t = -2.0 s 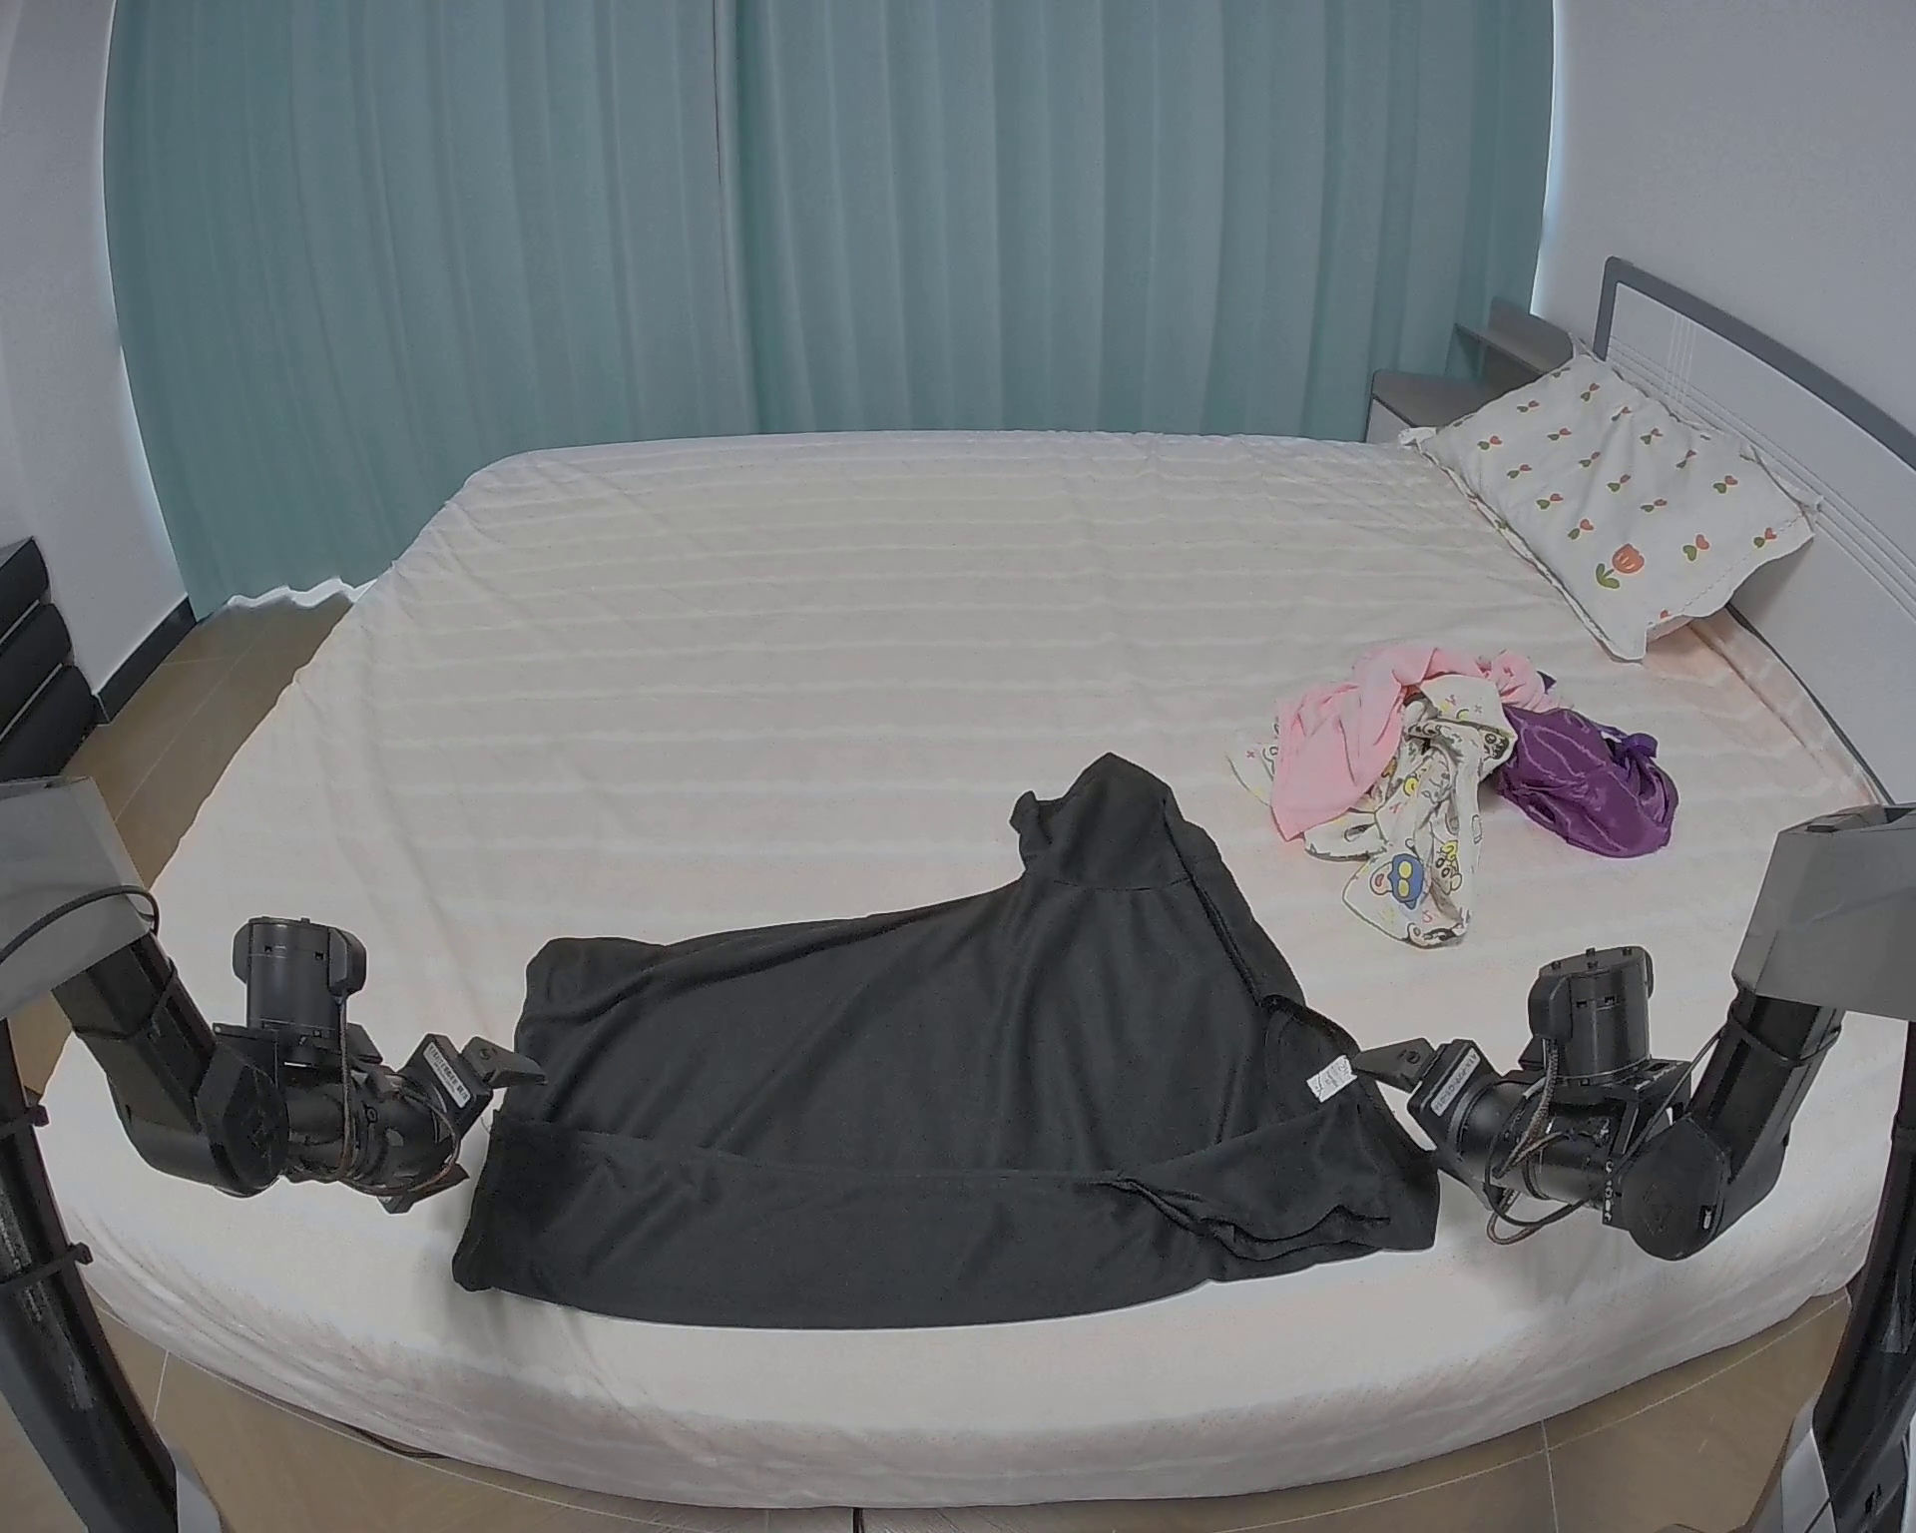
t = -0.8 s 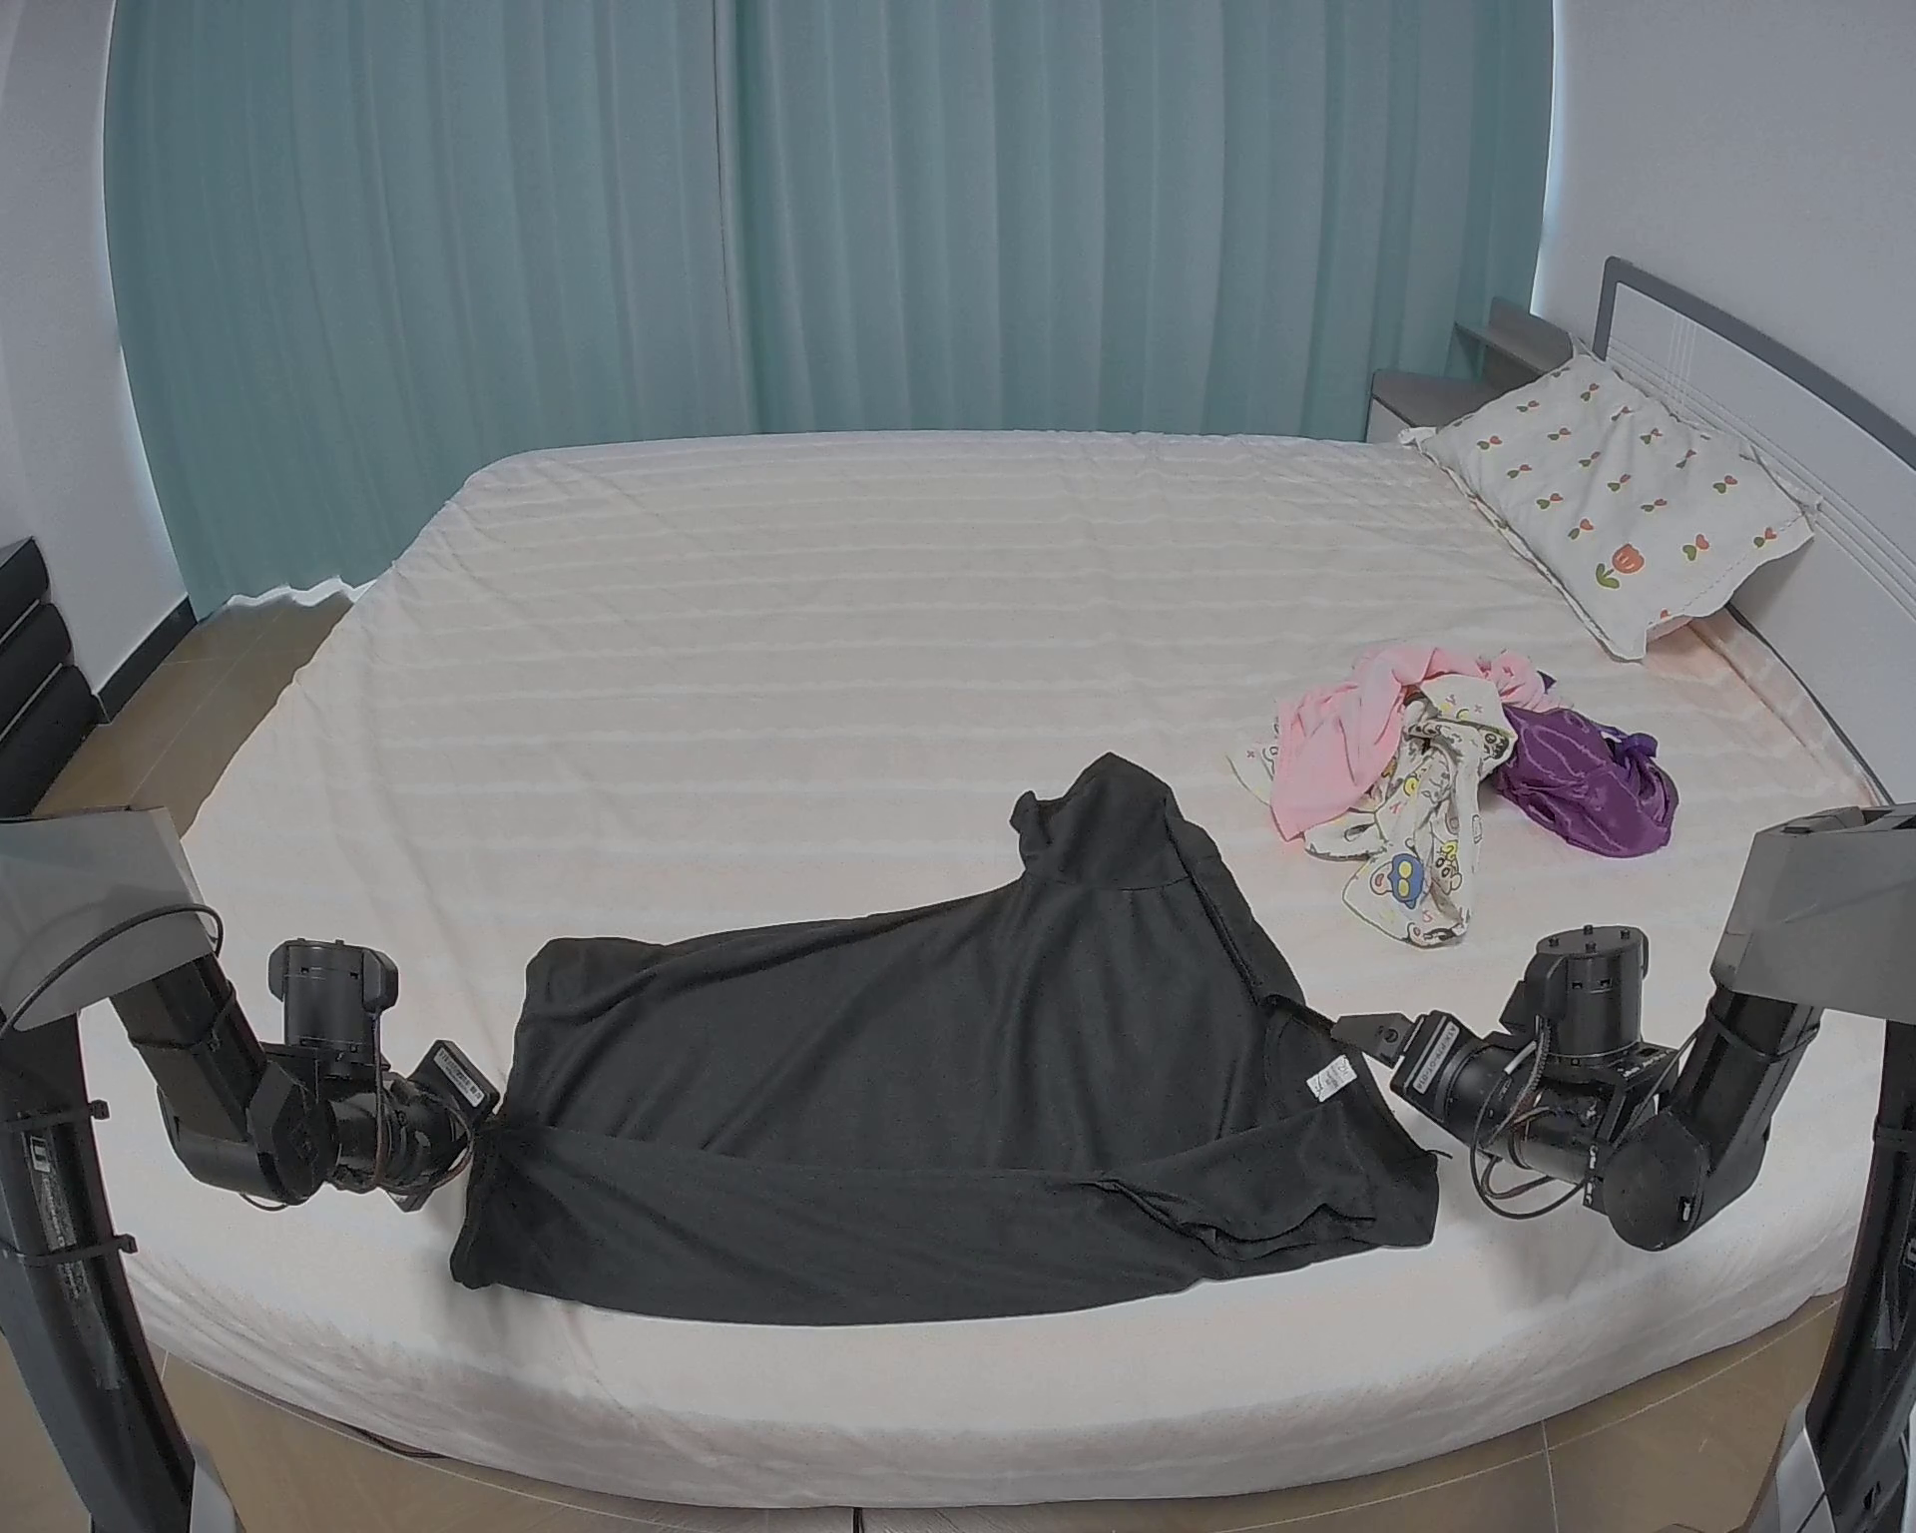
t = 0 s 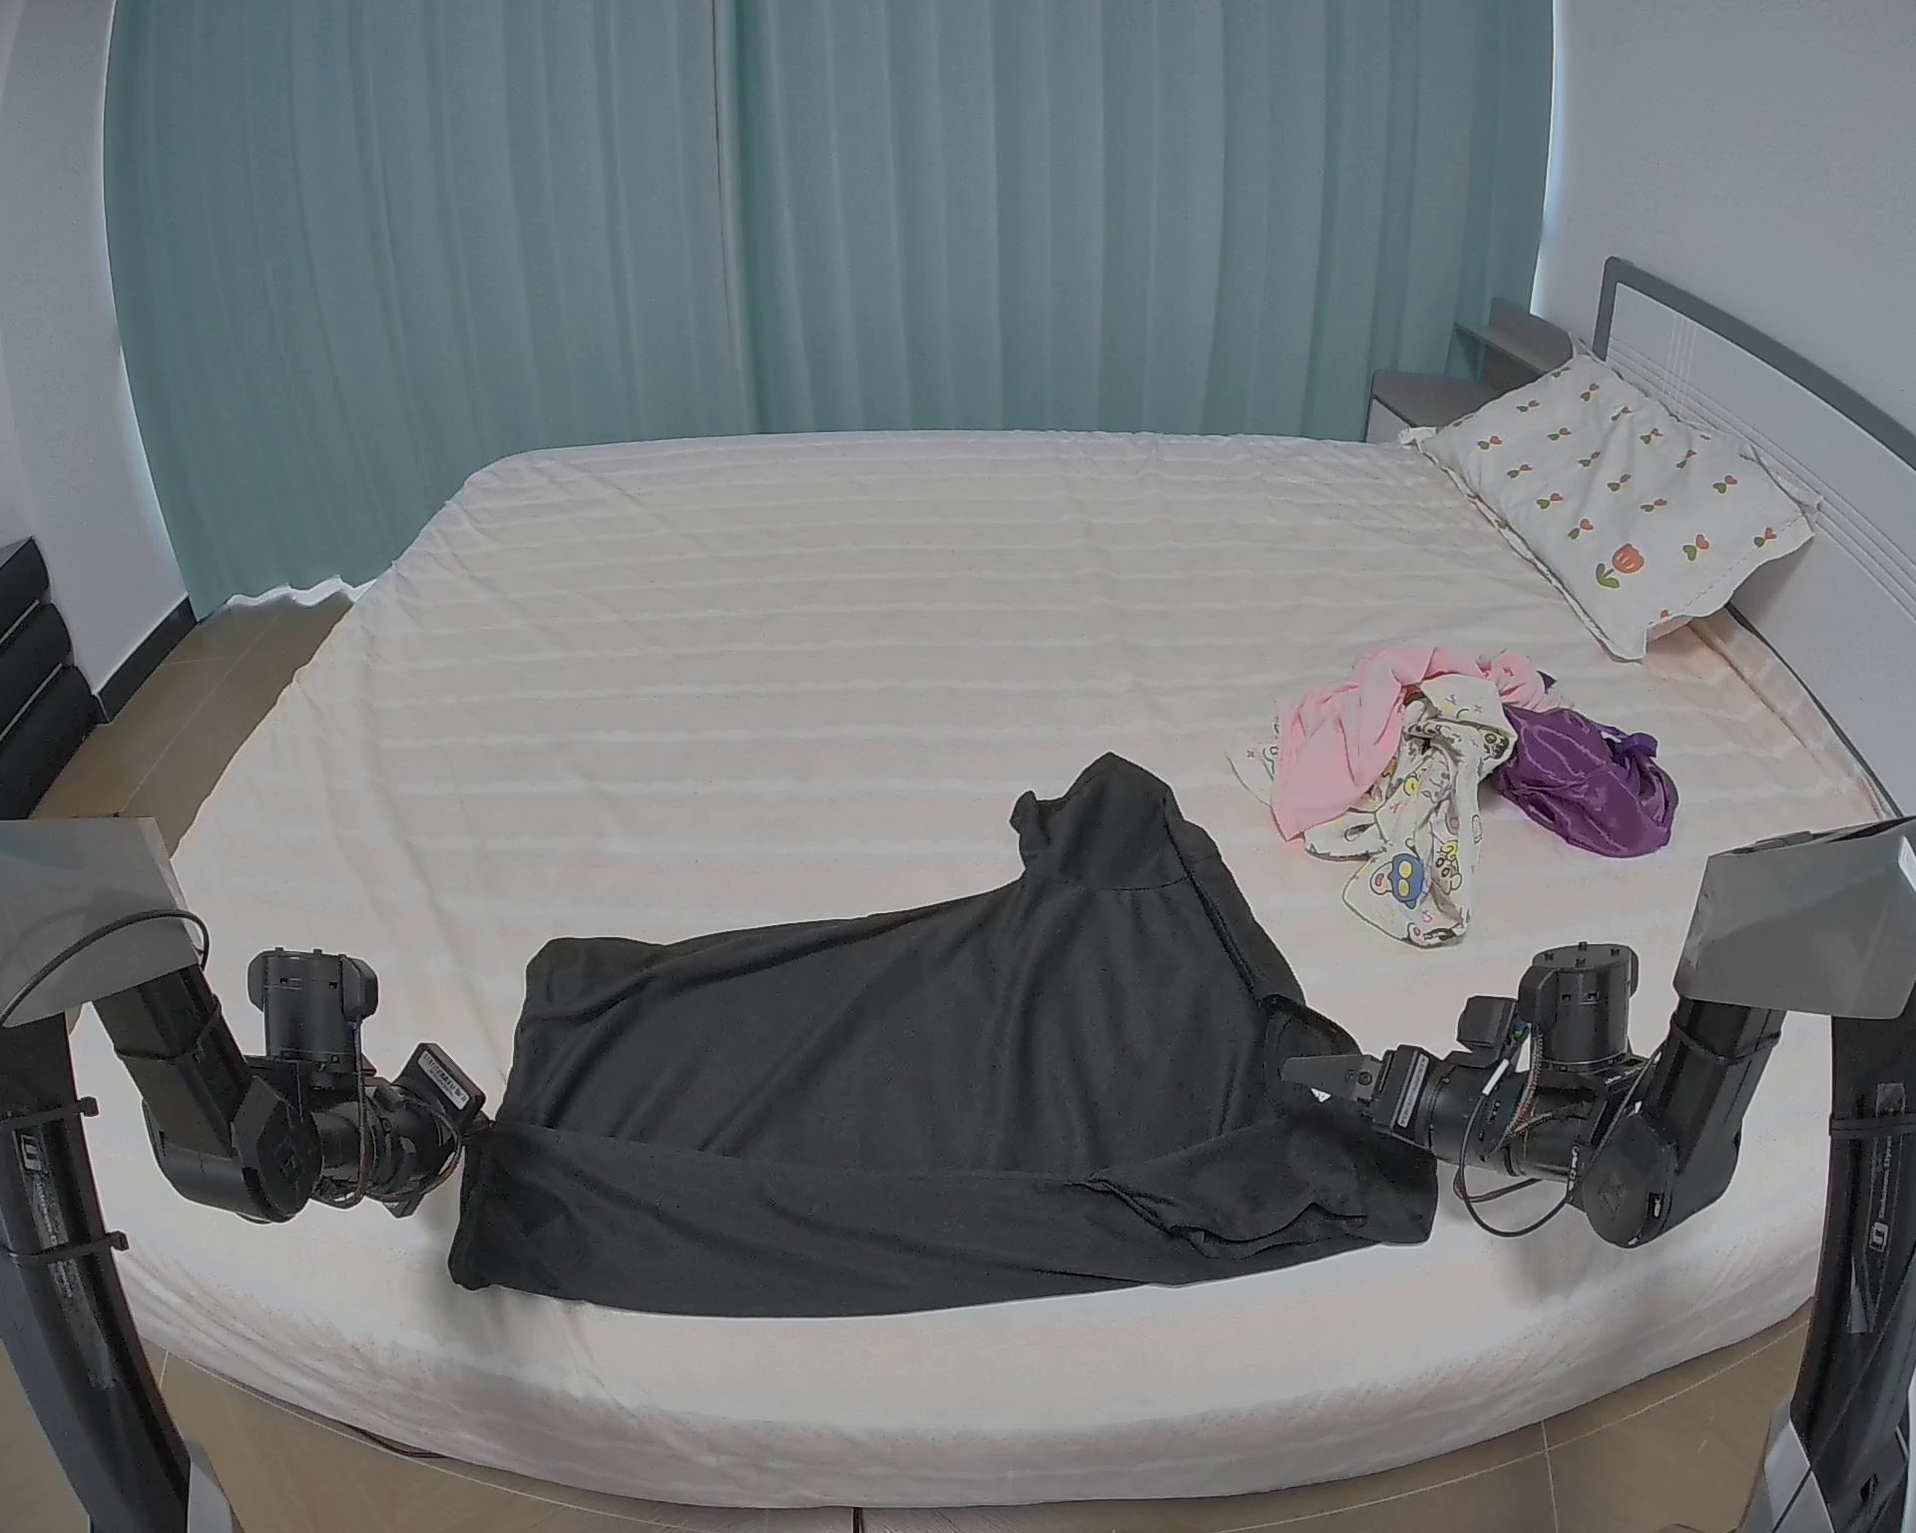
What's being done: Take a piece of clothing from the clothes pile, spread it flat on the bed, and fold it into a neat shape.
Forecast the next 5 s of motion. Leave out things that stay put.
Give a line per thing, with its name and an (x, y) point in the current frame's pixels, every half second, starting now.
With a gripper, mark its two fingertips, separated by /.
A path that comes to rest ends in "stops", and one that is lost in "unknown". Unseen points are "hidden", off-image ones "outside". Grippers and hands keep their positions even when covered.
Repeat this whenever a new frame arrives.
robot's left gripper: (478, 1125)/(481, 1119) (478, 1128)/(482, 1122) (476, 1121)/(480, 1115) (480, 1132)/(484, 1127) (463, 1166)/(516, 1099) (467, 1166)/(520, 1061) (448, 1144)/(492, 1032) stops
robot's right gripper: (1290, 1064)/(1368, 1102) (1275, 1105)/(1329, 1126) (1329, 1061)/(1333, 1063) (1344, 1048)/(1348, 1051) (1314, 1038)/(1358, 1070) (1329, 965)/(1392, 1029) (1230, 1026)/(1295, 1127) (1203, 1103)/(1277, 1200) (1206, 1113)/(1258, 1181) (1249, 1162)/(1253, 1167) (1270, 1177)/(1275, 1182)

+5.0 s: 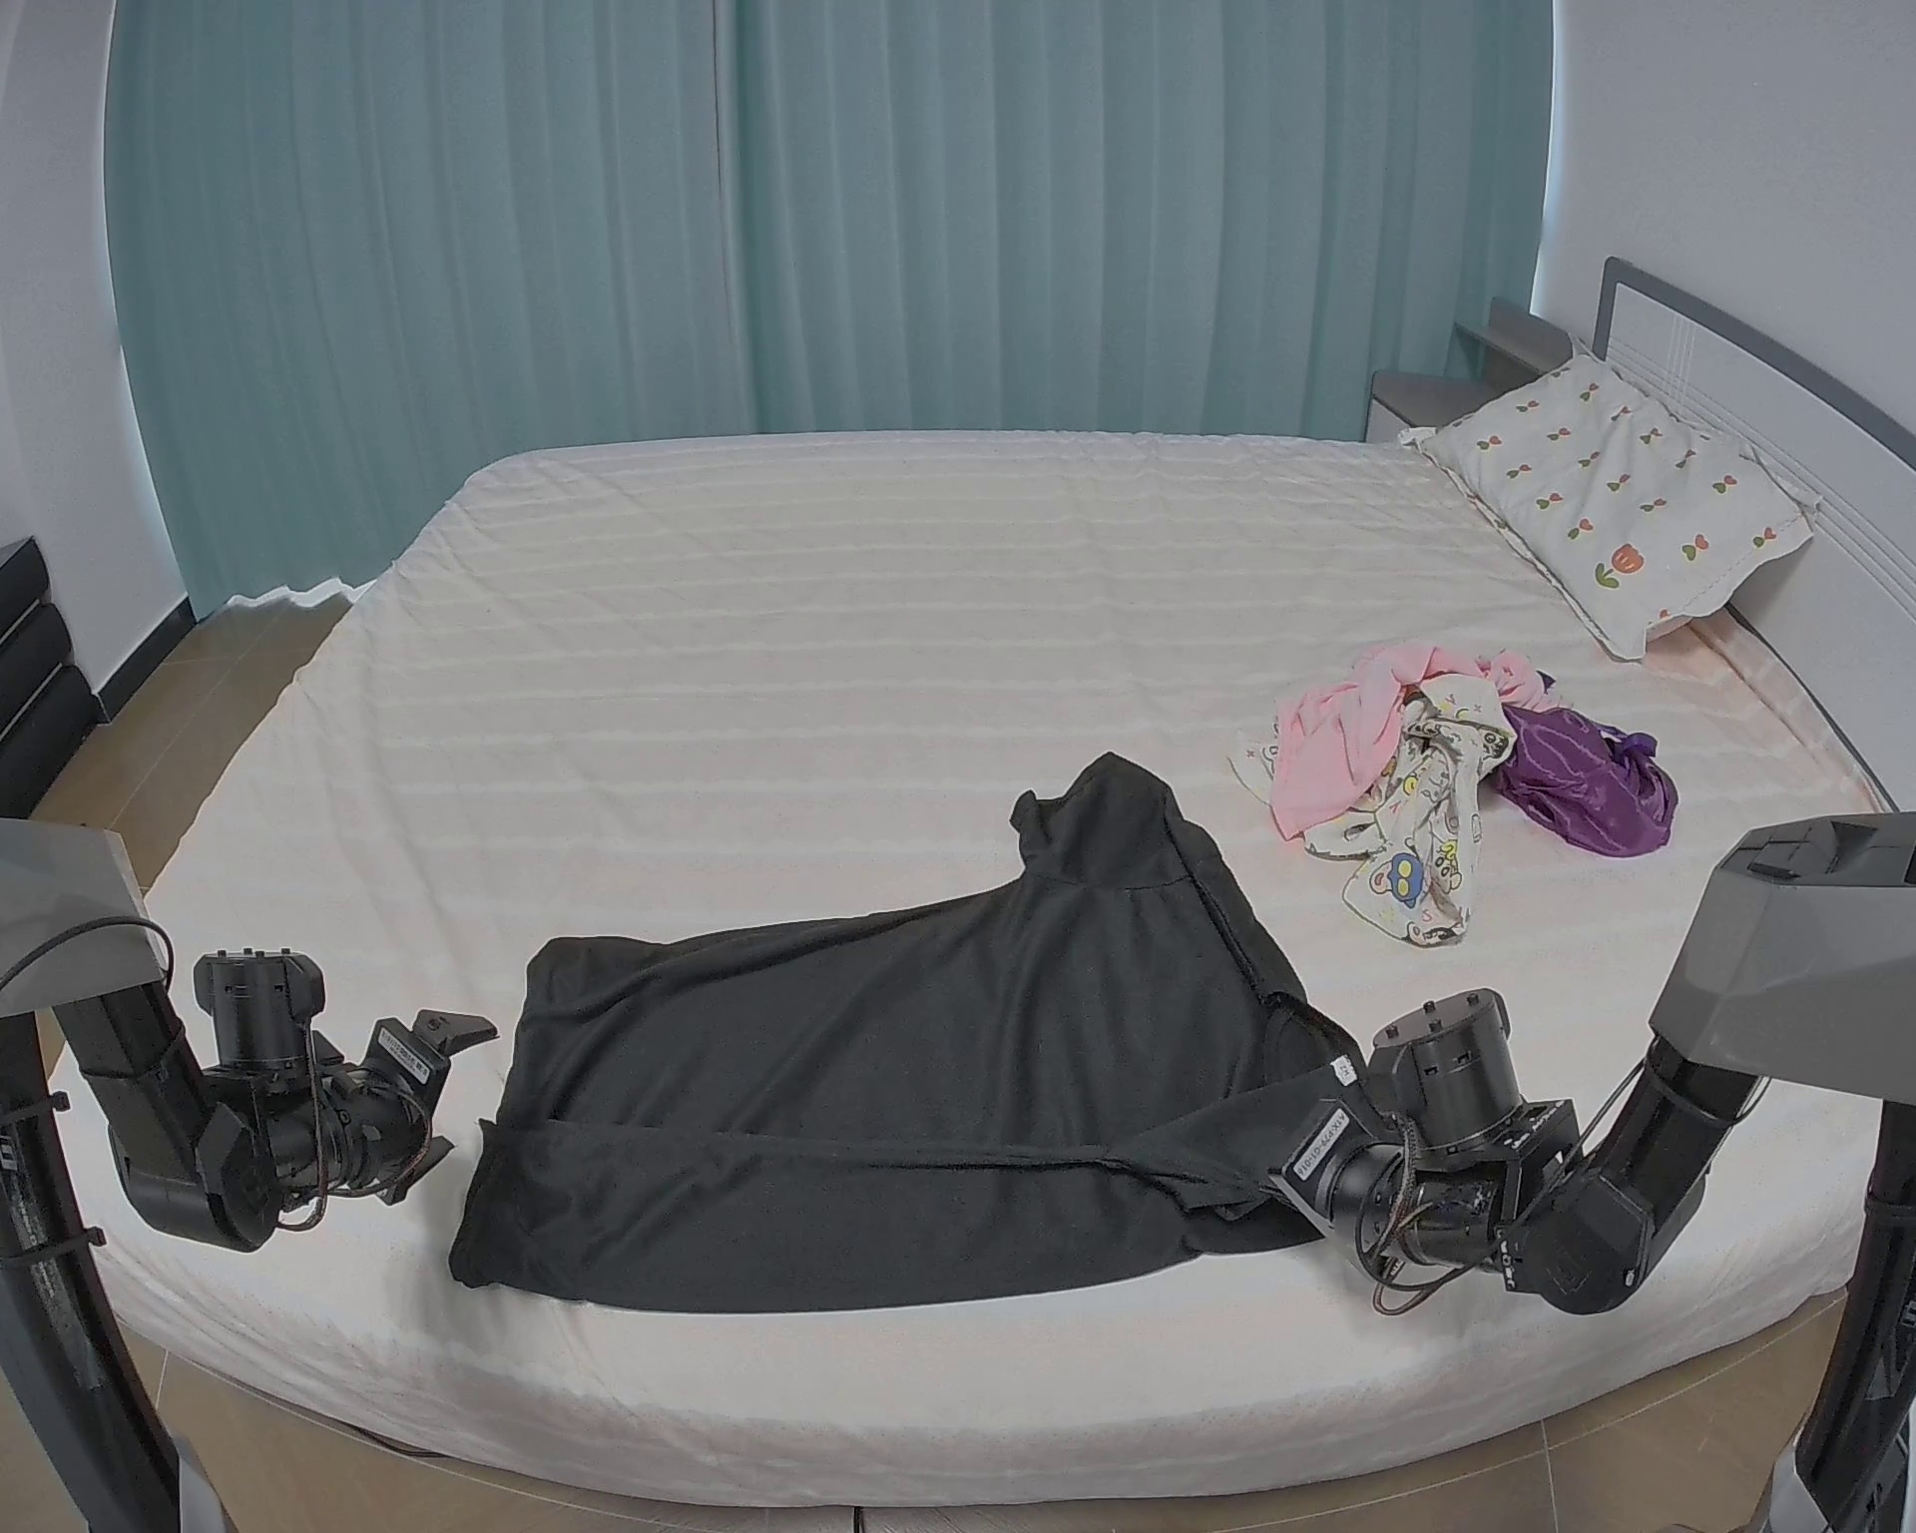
black T-shirt: (955, 1099) (955, 1099) (955, 1099) (955, 1099) (955, 1099) (955, 1099) (955, 1099) (955, 1099) (955, 1099) (955, 1114) (957, 1163)
robot's right gripper: (1270, 1177)/(1275, 1182) (1244, 1145)/(1338, 1231) (1241, 1035)/(1326, 1135) (1207, 1080)/(1293, 1170) (1256, 1111)/(1344, 1193) (1289, 1033)/(1372, 1118) (1279, 1069)/(1325, 1108) (1326, 1060)/(1331, 1064) (1322, 1011)/(1357, 1053) (1322, 993)/(1390, 1082) (1323, 992)/(1388, 1085)

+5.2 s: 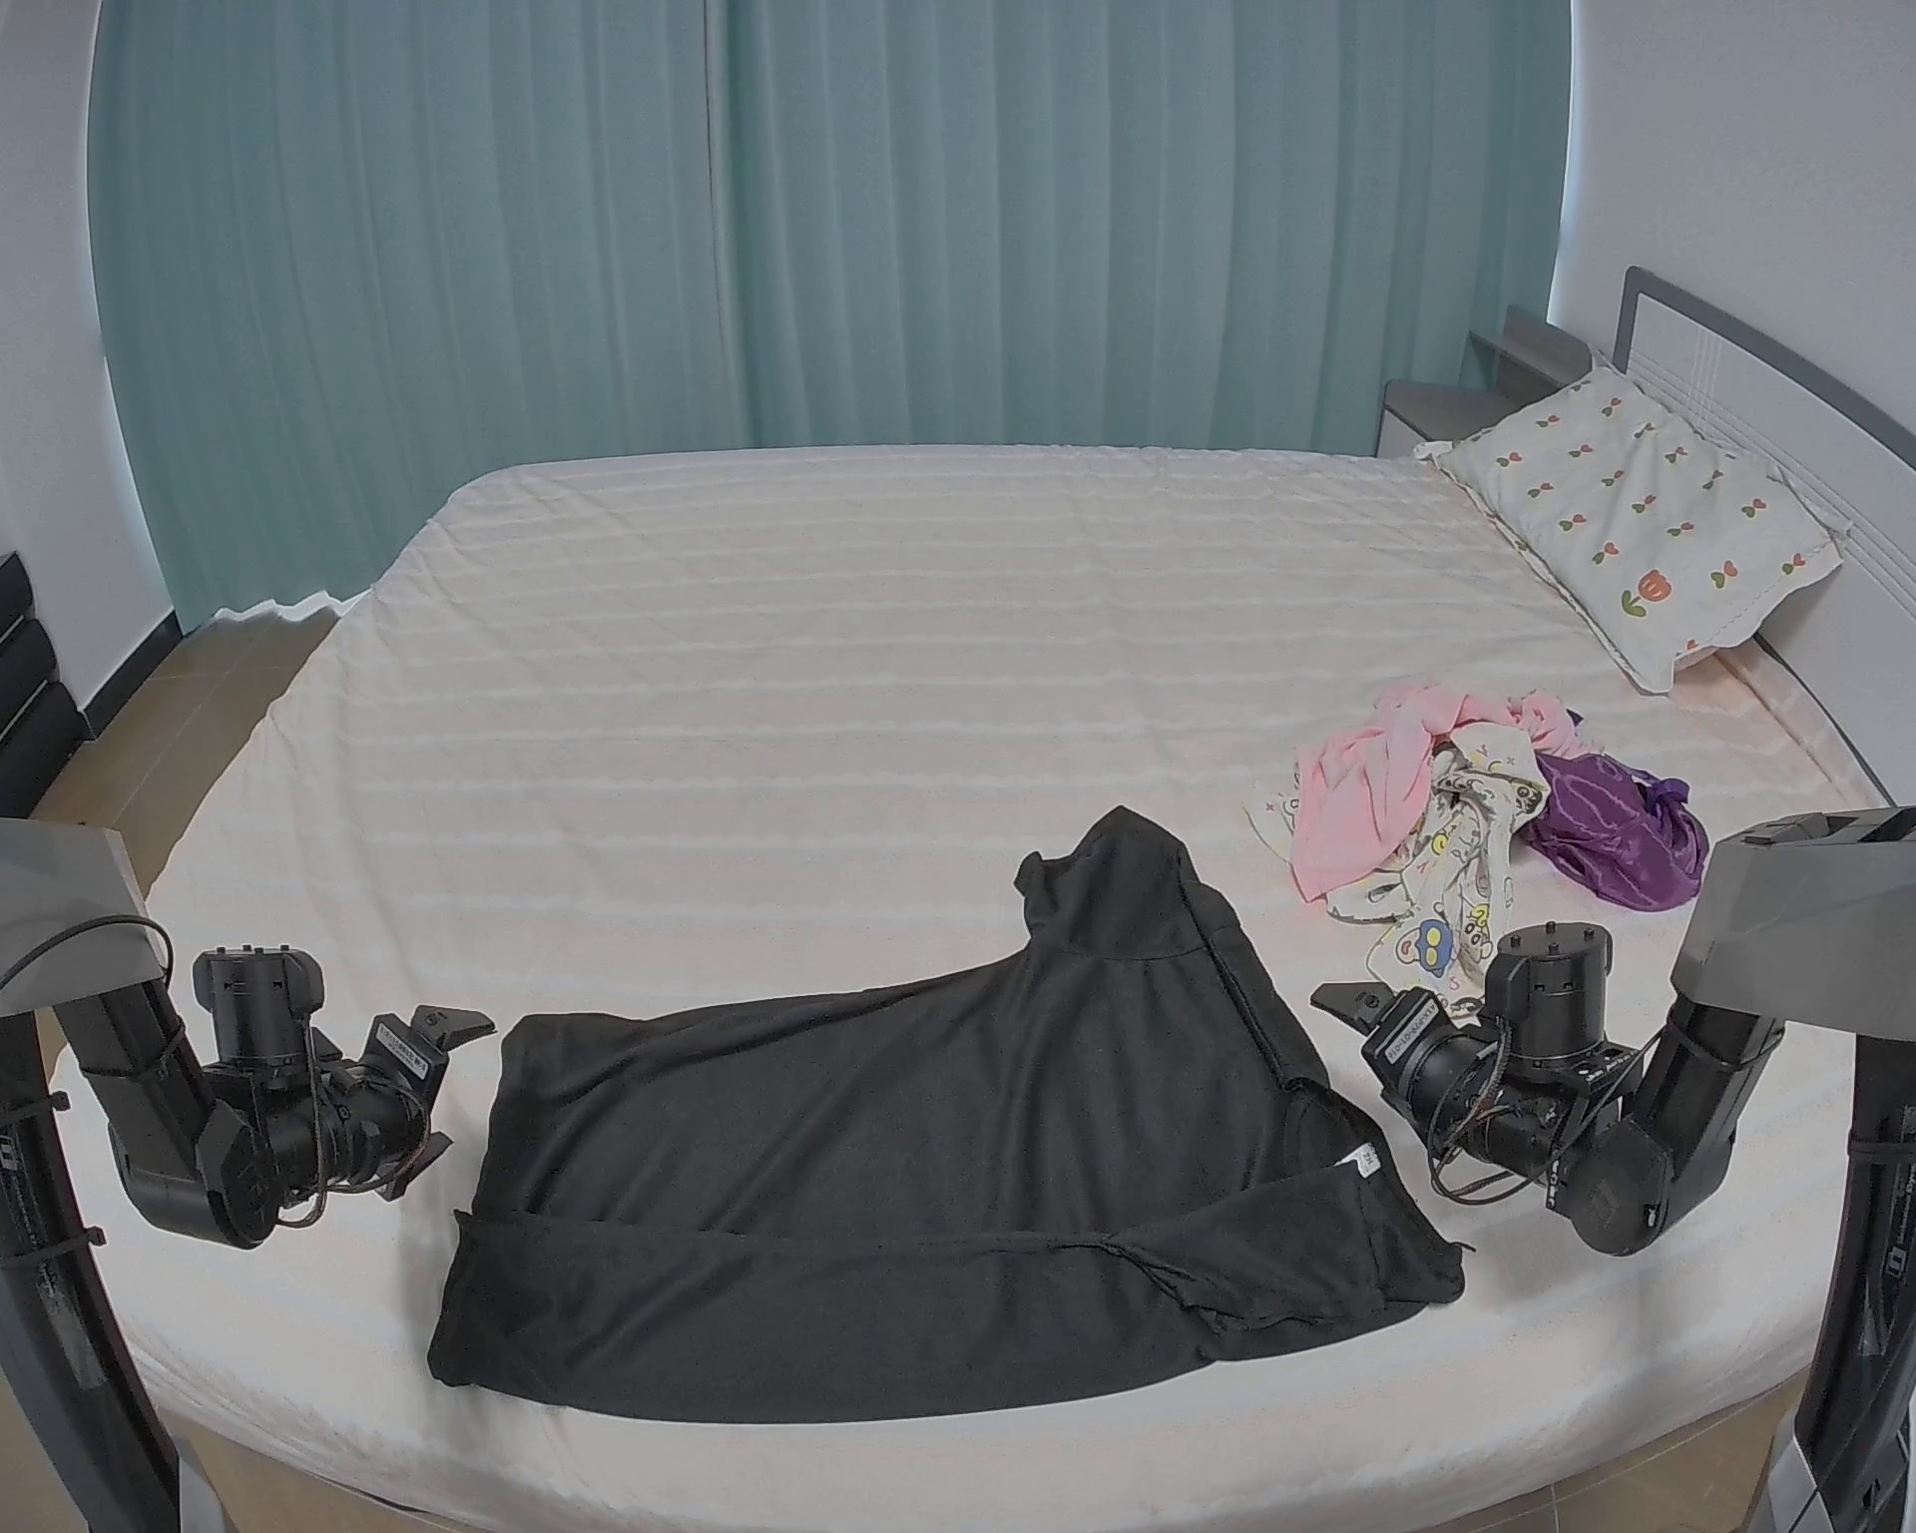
robot's left gripper: (445, 1137)/(487, 1026) (445, 1078)/(488, 969) (491, 1054)/(557, 970) (505, 1030)/(520, 1013) (485, 988)/(488, 983) (479, 992)/(482, 987) (481, 1003)/(485, 997) stops
robot's right gripper: (1322, 994)/(1387, 1087) (1317, 997)/(1383, 1089) (1311, 1002)/(1377, 1094) (1309, 1004)/(1376, 1095) (1307, 1003)/(1374, 1093) (1254, 960)/(1340, 1017) (1202, 909)/(1302, 935) (1230, 929)/(1335, 942) (1299, 897)/(1397, 920) (1223, 870)/(1318, 903) (1198, 875)/(1292, 903)

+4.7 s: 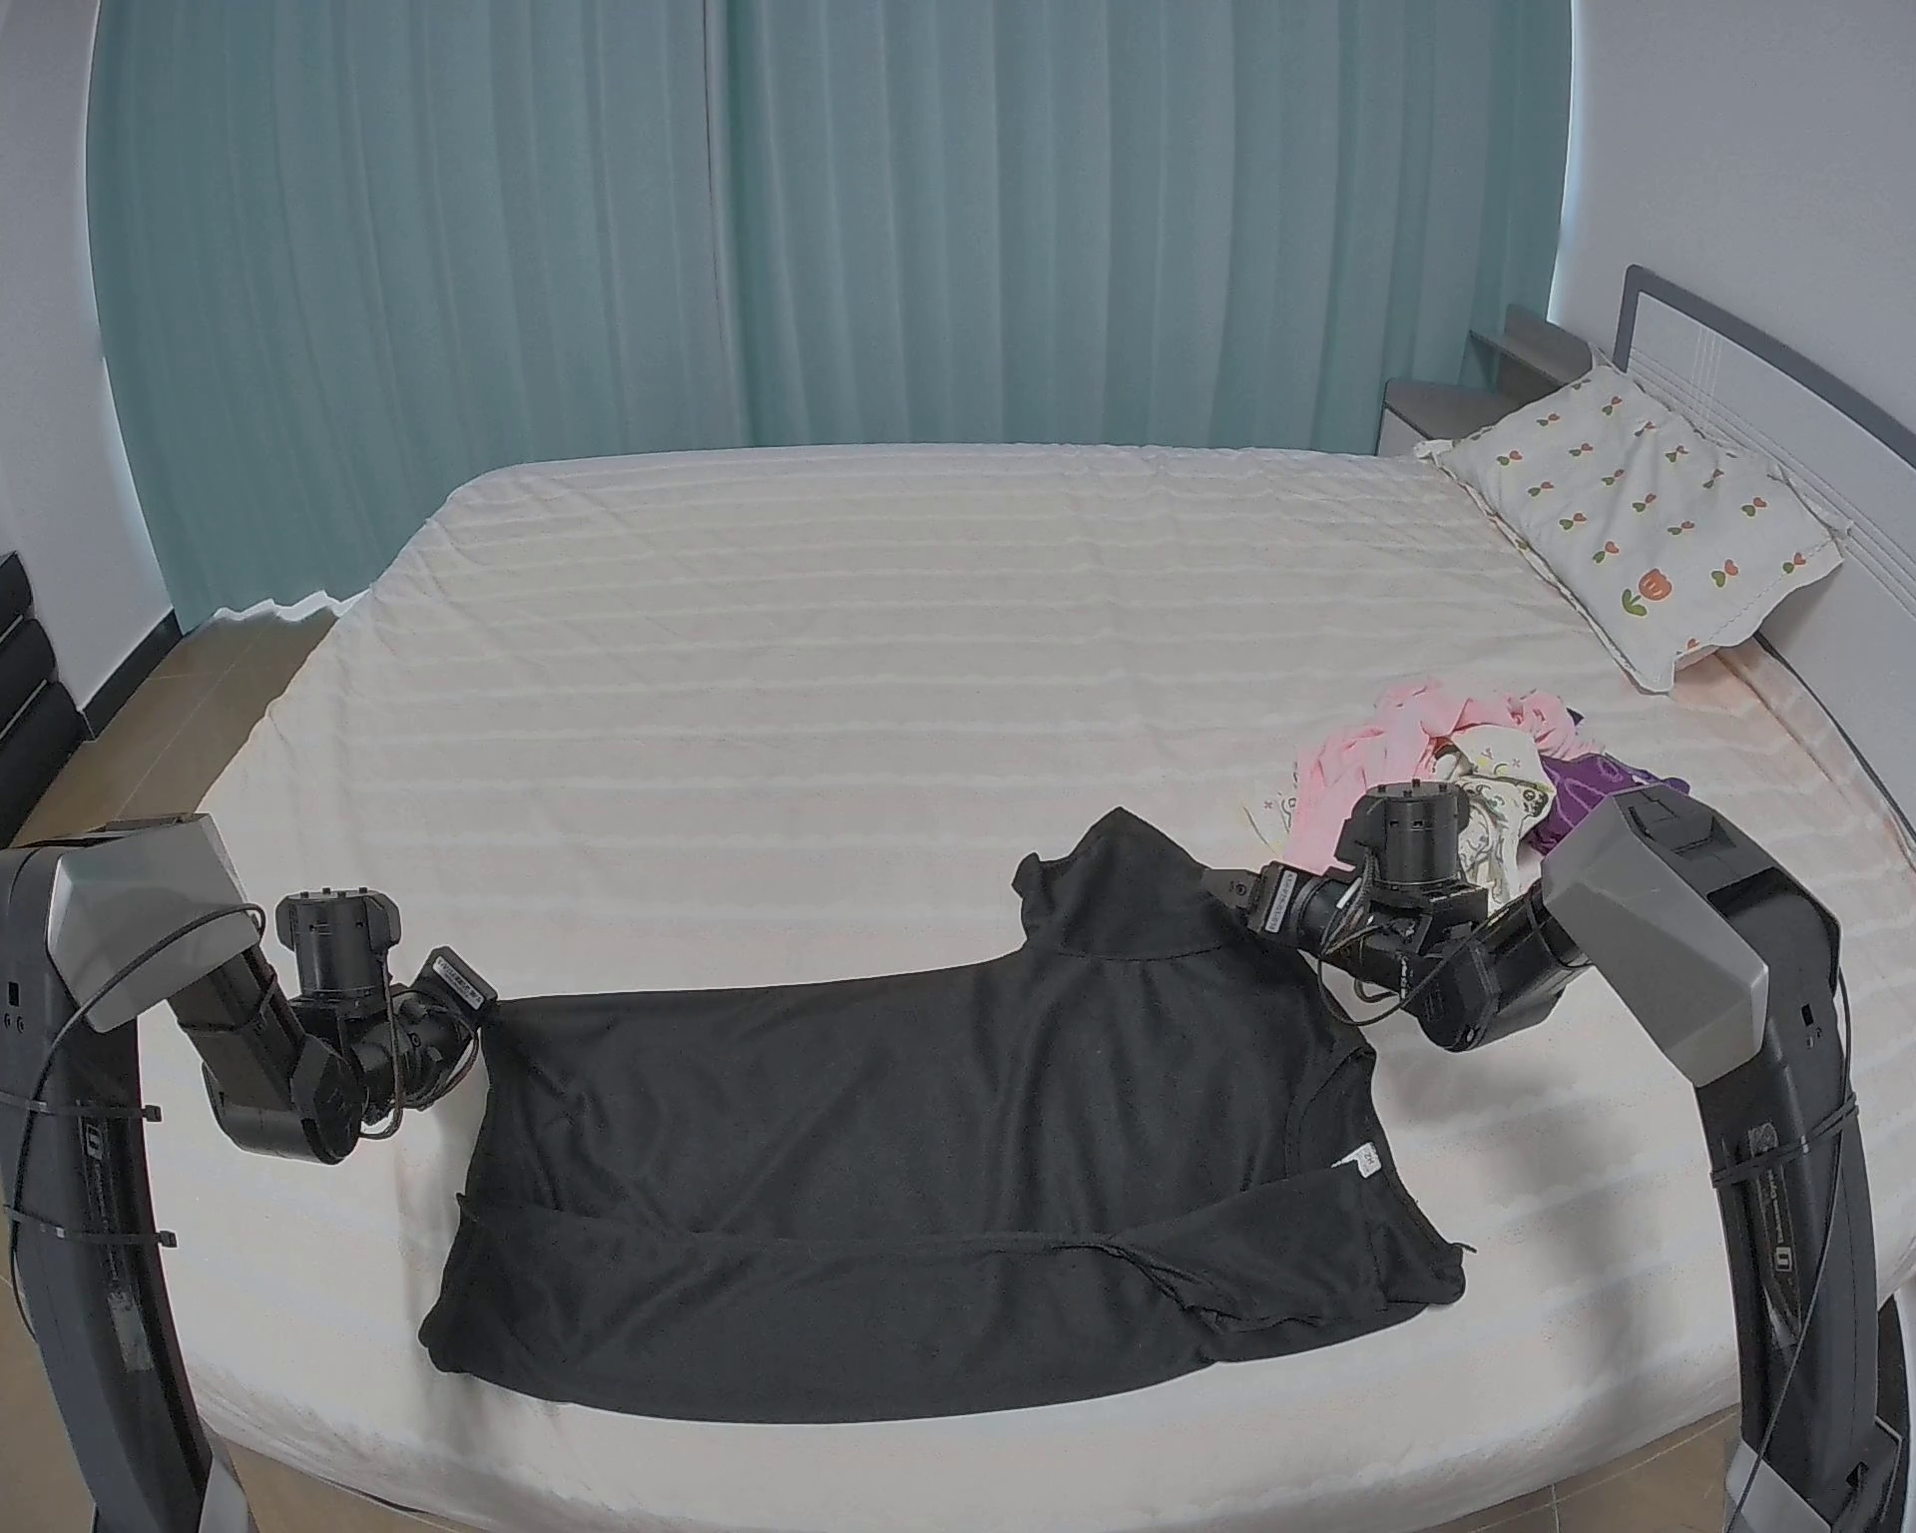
black T-shirt: (952, 1171) (951, 1168) (950, 1166) (946, 1164) (941, 1162) (936, 1160) (933, 1157) (931, 1153) (941, 1191) (942, 1208) (940, 1216)
robot's left gripper: (482, 1007)/(485, 1002) (481, 1007)/(485, 1002) (479, 999)/(482, 993) (465, 960)/(468, 955) (455, 963)/(459, 958) (449, 994)/(453, 989) (446, 954)/(450, 950) (444, 957)/(449, 953) (434, 1013)/(438, 1008) (447, 1122)/(451, 1118) (406, 1199)/(489, 1134)
robot's right gripper: (1210, 876)/(1305, 906) (1190, 890)/(1278, 915) (1247, 894)/(1252, 896) (1279, 869)/(1283, 870) (1300, 894)/(1305, 896) (1322, 903)/(1326, 905) (1318, 859)/(1323, 861) (1329, 882)/(1334, 884) (1354, 966)/(1359, 968) (1361, 1100)/(1366, 1101) (1325, 1102)/(1413, 1127)

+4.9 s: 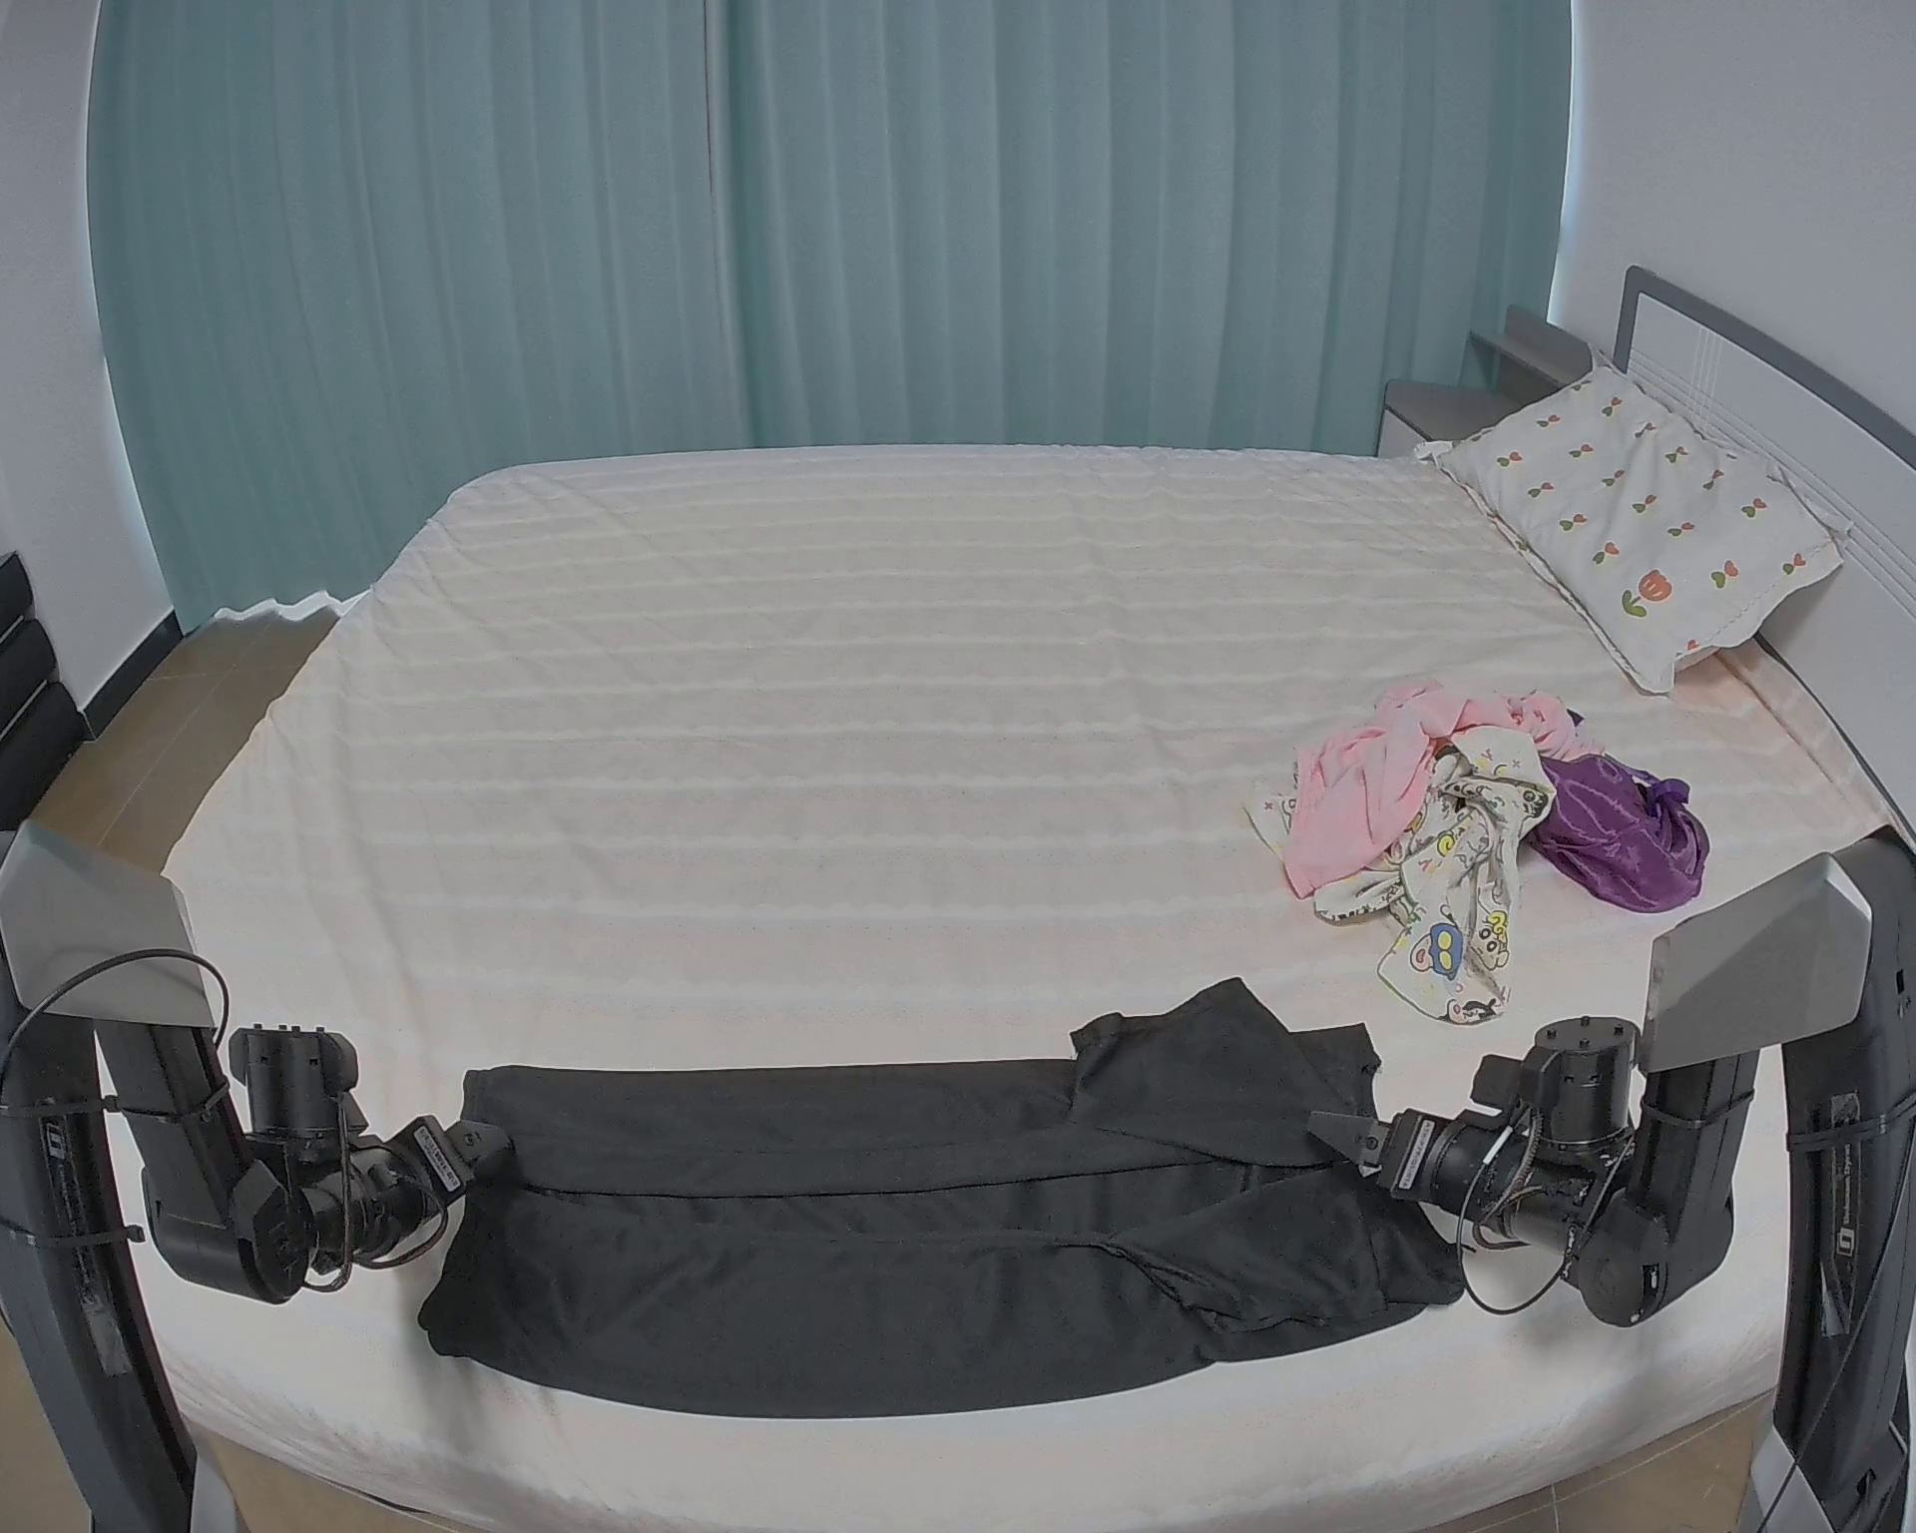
robot's left gripper: (416, 1203)/(498, 1141) (394, 1157)/(449, 1064) (417, 1133)/(462, 1028) (419, 1140)/(464, 1036) (420, 1146)/(466, 1041) (422, 1104)/(475, 1006) (444, 1149)/(520, 1078) (482, 1122)/(488, 1117) (456, 1134)/(464, 1127) (463, 1088)/(537, 1035) (471, 1126)/(555, 1103)
robot's right gripper: (1318, 1116)/(1405, 1137) (1309, 1053)/(1388, 1087) (1260, 1046)/(1332, 1079) (1321, 1106)/(1326, 1108) (1345, 1144)/(1349, 1145) (1313, 1124)/(1390, 1157) (1328, 1122)/(1397, 1168) (1327, 1131)/(1396, 1177) stops

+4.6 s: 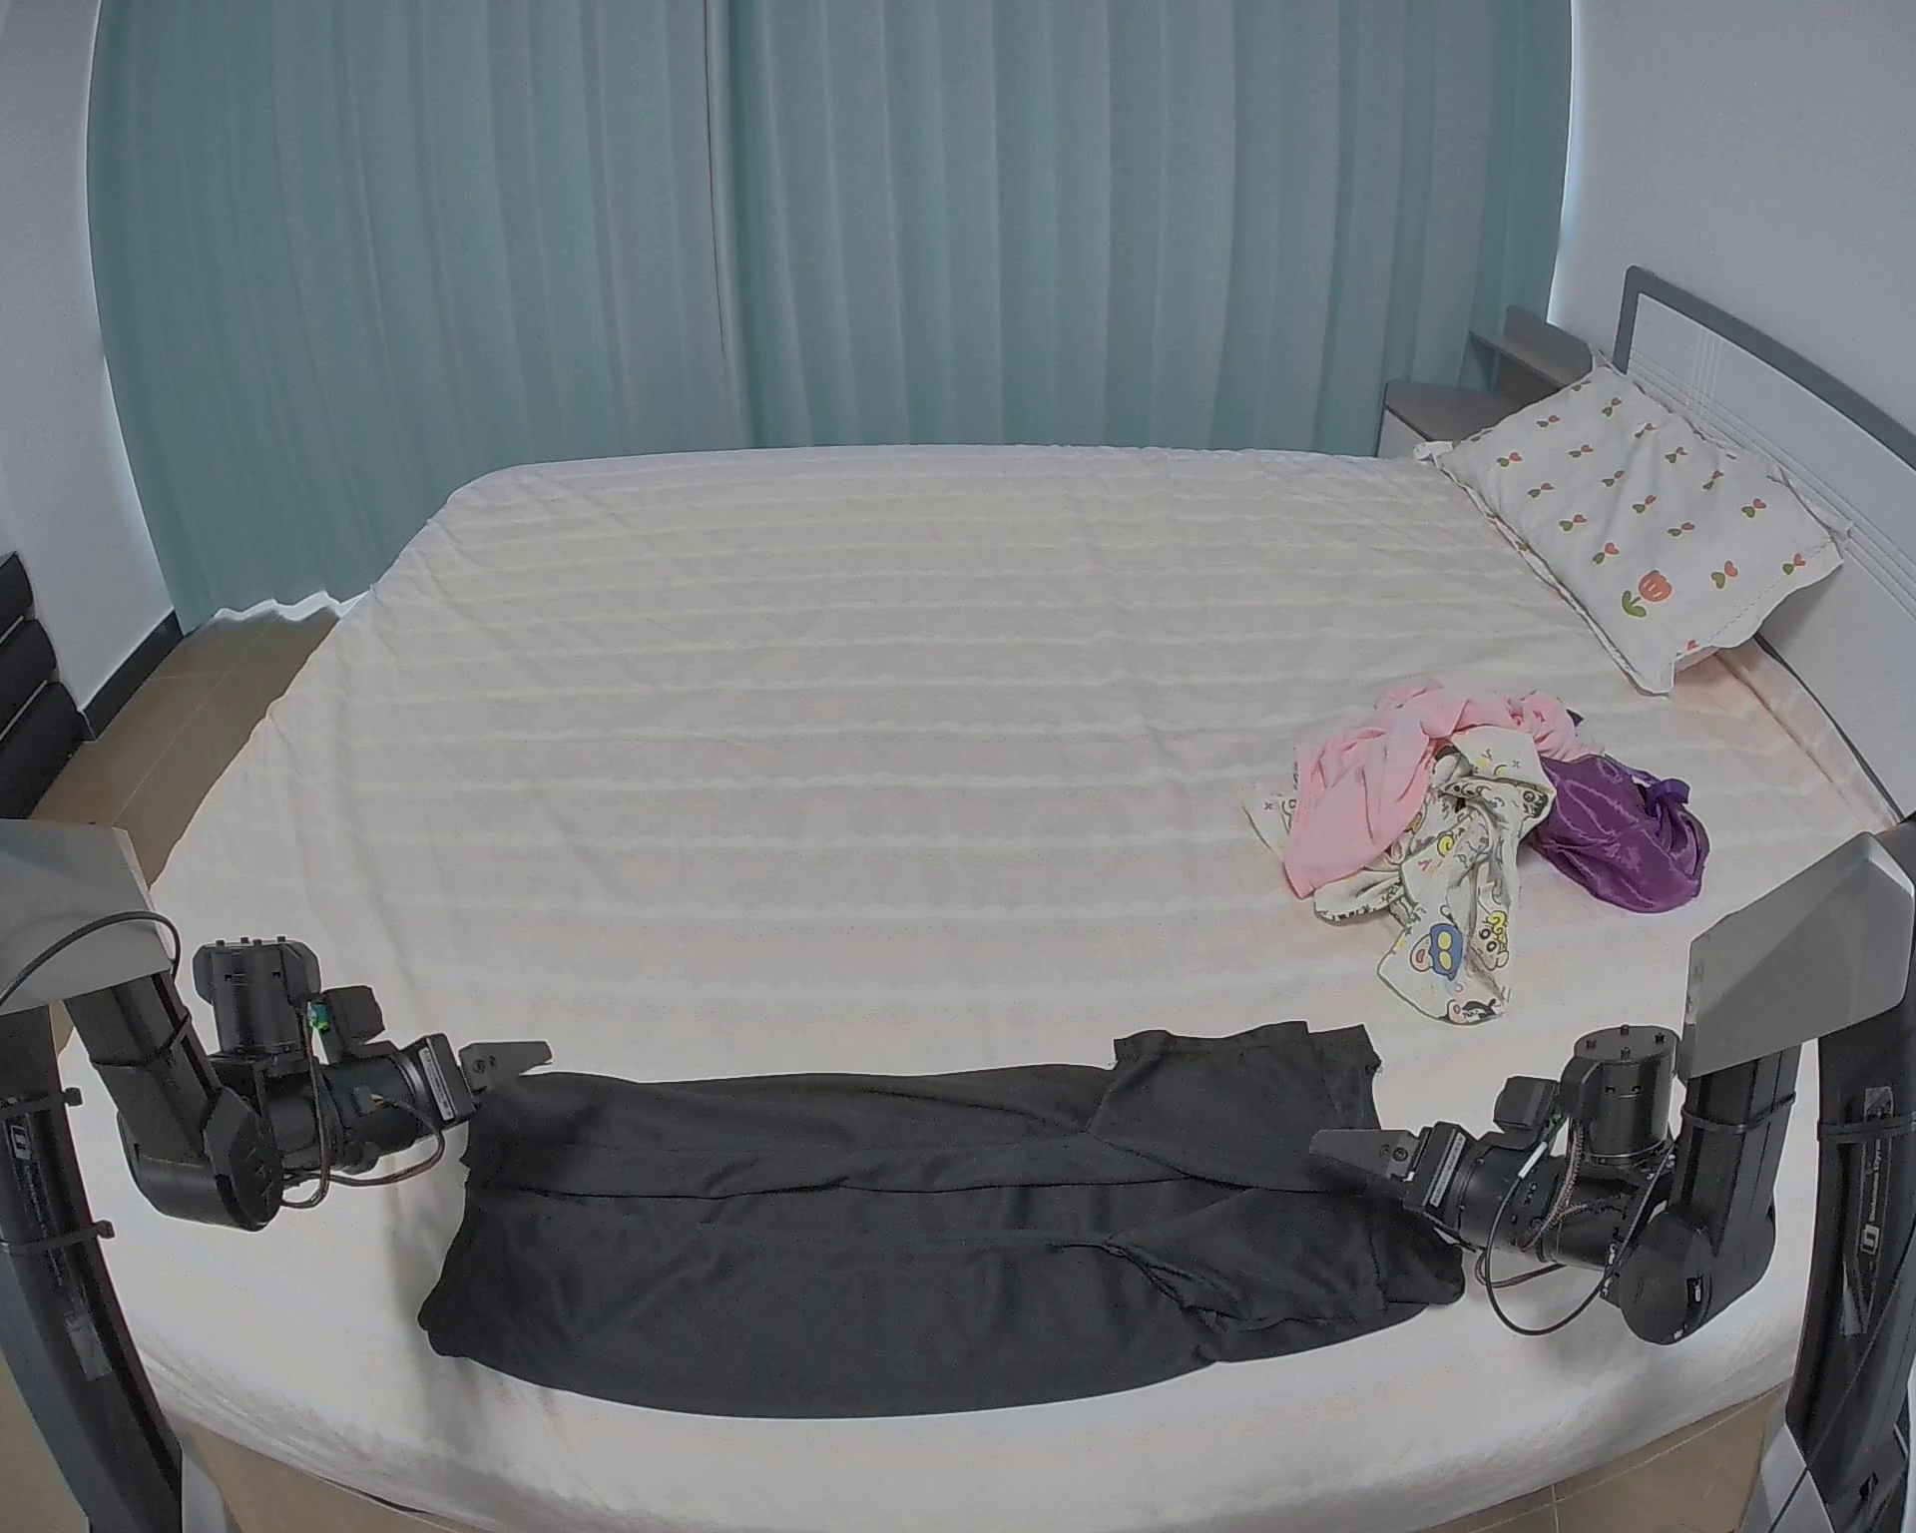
robot's left gripper: (464, 1089)/(543, 1050) (470, 1125)/(550, 1104) (488, 1126)/(493, 1125) (458, 1146)/(463, 1145) (445, 1156)/(450, 1156) (445, 1159)/(450, 1158) (444, 1156)/(449, 1155) (441, 1141)/(446, 1139) (422, 1019)/(427, 1017) (434, 1008)/(438, 1005) (440, 1137)/(445, 1135)
robot's right gripper: (1319, 1137)/(1389, 1183) (1318, 1139)/(1388, 1184) (1318, 1138)/(1388, 1183) (1319, 1135)/(1389, 1181) (1307, 1123)/(1374, 1178) (1297, 1126)/(1368, 1181) (1312, 1127)/(1335, 1143) (1332, 1108)/(1336, 1111) (1354, 982)/(1358, 986) (1367, 986)/(1371, 990) (1368, 1110)/(1372, 1113)

